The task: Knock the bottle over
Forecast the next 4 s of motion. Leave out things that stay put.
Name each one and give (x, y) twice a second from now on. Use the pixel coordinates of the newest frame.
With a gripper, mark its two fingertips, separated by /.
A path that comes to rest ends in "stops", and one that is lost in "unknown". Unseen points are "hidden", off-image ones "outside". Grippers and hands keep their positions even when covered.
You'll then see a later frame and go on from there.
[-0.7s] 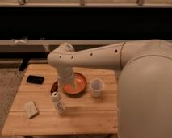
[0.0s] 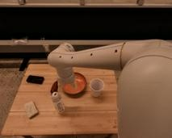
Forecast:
small white bottle: (58, 103) (58, 103) (58, 103) (58, 103) (58, 103) (58, 103) (56, 102) (49, 101) (42, 100)
robot's right gripper: (60, 91)/(77, 89) (60, 91)/(77, 89) (60, 91)/(77, 89) (60, 91)/(77, 89) (62, 92)/(79, 90) (63, 99)/(80, 96) (55, 101)/(73, 98) (48, 98)/(65, 94) (49, 94)/(66, 90)

